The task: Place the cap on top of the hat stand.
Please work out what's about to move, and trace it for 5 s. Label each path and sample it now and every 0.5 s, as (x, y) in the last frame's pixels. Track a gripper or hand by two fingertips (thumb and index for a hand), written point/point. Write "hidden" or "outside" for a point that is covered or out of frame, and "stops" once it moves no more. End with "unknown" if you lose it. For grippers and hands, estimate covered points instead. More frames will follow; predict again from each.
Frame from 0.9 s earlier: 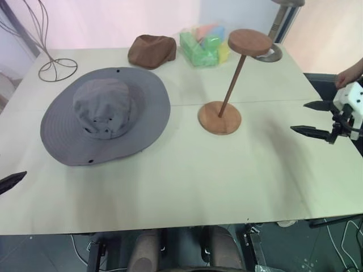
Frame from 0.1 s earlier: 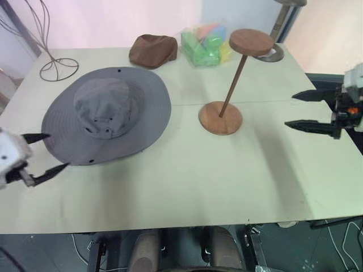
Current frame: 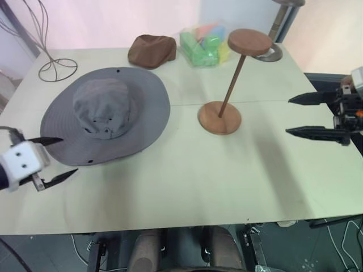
gray wide-brimmed hat: (105, 116) (105, 117) (105, 117) (108, 114) (109, 112) (109, 92) hidden hidden (254, 72) (257, 86) (257, 86)
left gripper: (64, 139)/(78, 169) (89, 139)/(99, 166) (86, 149)/(94, 178) (92, 129)/(98, 155) (99, 128)/(100, 131) (96, 103)/(96, 106) outside outside (215, 59)/(215, 62) (211, 89)/(210, 91) (205, 83)/(206, 108)
right gripper: (288, 101)/(285, 131) (289, 105)/(286, 137) (291, 113)/(287, 144) (287, 114)/(286, 149) (282, 115)/(281, 150) (286, 108)/(282, 141) outside outside outside outside outside
human hand: (343, 87)/(341, 83) (342, 92)/(339, 88) (339, 94)/(337, 90) (342, 98)/(340, 93) (343, 98)/(341, 94) (346, 99)/(344, 95) (344, 100)/(342, 95) stops

